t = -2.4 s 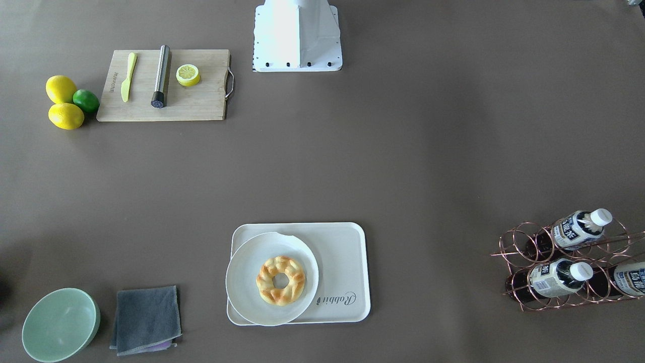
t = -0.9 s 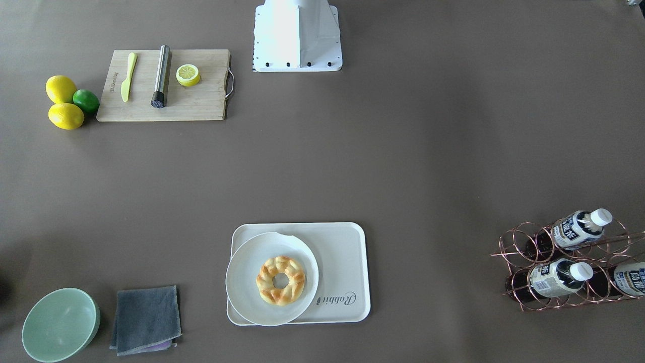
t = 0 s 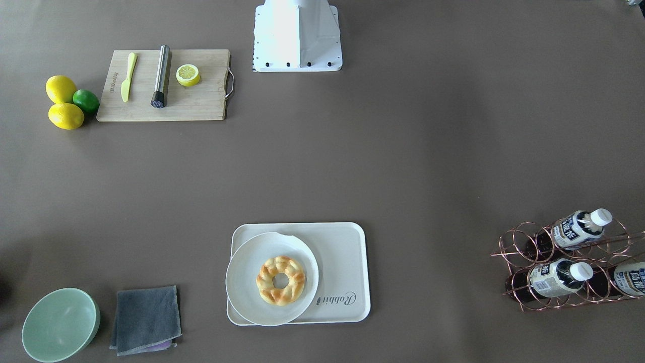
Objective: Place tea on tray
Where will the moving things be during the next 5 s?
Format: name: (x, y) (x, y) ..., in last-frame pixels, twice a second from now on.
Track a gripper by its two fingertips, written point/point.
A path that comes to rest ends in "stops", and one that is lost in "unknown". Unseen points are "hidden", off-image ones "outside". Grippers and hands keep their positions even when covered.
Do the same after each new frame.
robot's left gripper: outside outside outside outside outside outside outside outside/(621, 117) (621, 133)/(582, 126) (604, 146)/(559, 142) (621, 161)/(572, 157)

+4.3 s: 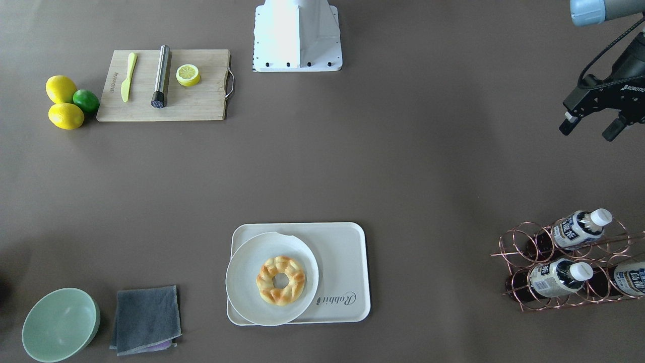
tea bottle with white cap: (568, 233) (568, 233) (568, 233) (568, 233) (568, 233) (568, 233) (568, 233) (568, 233) (574, 231) (581, 229) (587, 224)
tea bottle with white cap: (627, 279) (627, 279) (627, 279) (627, 279) (627, 279) (627, 279) (627, 279) (627, 279) (625, 273) (623, 266) (621, 259)
robot's left gripper: (606, 138)/(564, 132) (616, 153)/(568, 148) (621, 175)/(572, 171) (619, 199)/(571, 196) (619, 207)/(573, 205) (617, 210)/(578, 208) (617, 217)/(582, 216) (614, 221)/(584, 220) (603, 222)/(587, 221) (614, 223)/(597, 222) (638, 216)/(621, 215)

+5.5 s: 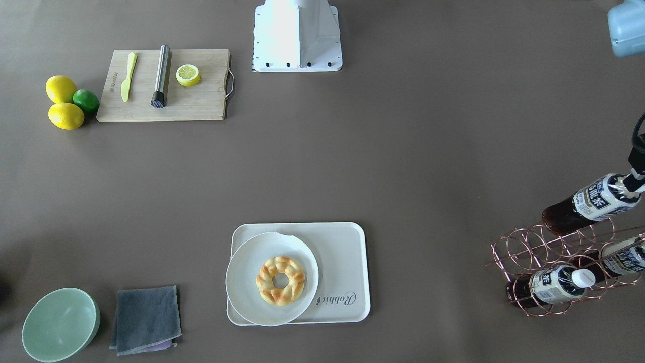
tea bottle with white cap: (591, 204) (519, 190) (441, 173) (356, 150) (323, 135) (306, 125) (303, 127) (301, 128) stops
robot's left gripper: outside/(627, 188) (603, 168)/(584, 168) (466, 156)/(448, 156) (371, 128)/(353, 129) (327, 106)/(311, 107) (315, 100)/(300, 101) (311, 99)/(297, 99) (310, 105)/(296, 105) (317, 105)/(289, 106) (329, 96)/(286, 94) (378, 118)/(331, 116)

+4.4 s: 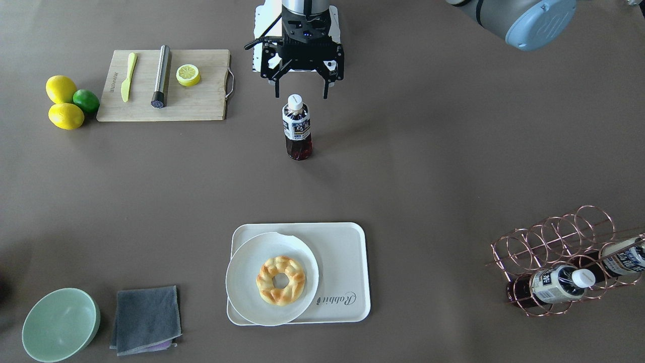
robot's left gripper: (324, 96)/(282, 94) (363, 112)/(317, 111) (447, 147)/(397, 142) (515, 164)/(466, 162) (614, 143)/(569, 141) outside outside stops
robot's right gripper: outside outside outside (45, 145)/outside (159, 125)/(115, 130) (231, 102)/(189, 106) (275, 100)/(231, 101) (309, 101)/(266, 99) (321, 102)/(280, 100) (318, 103)/(278, 102) (315, 104)/(281, 103)

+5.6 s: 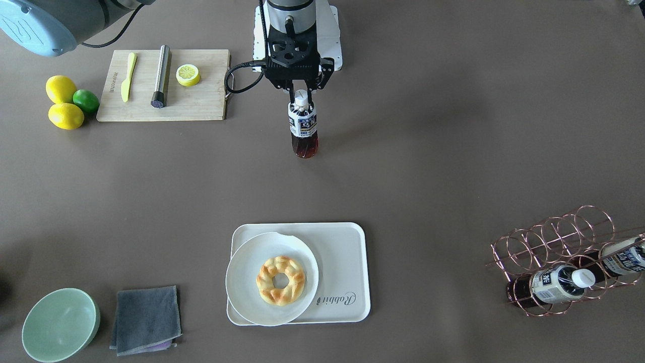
tea bottle with white cap: (303, 126) (311, 148) (319, 170) (326, 191) (332, 209) (337, 227) (341, 242) (342, 252) (343, 259) stops
robot's right gripper: (309, 101)/(294, 101) (309, 92)/(293, 92) (322, 120)/(305, 119) (341, 180)/(323, 179) (339, 208)/(321, 206) (343, 215)/(326, 214) (357, 232)/(340, 230) (359, 243)/(342, 242) (361, 241)/(344, 240) (367, 240)/(340, 238) (390, 229)/(339, 227)

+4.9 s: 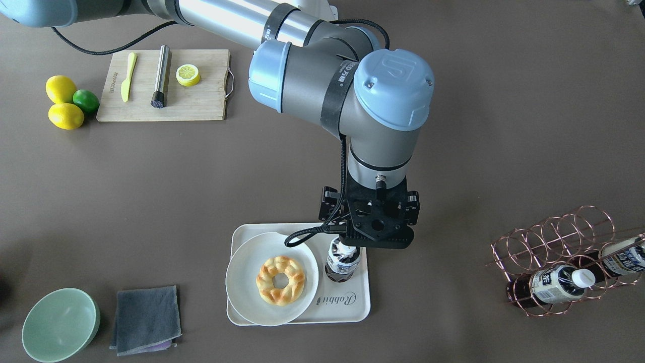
robot's right gripper: (387, 232)/(338, 230) (380, 196)/(325, 194) (292, 183)/(238, 184) (170, 178)/(112, 180) (40, 158)/outside outside outside outside outside stops

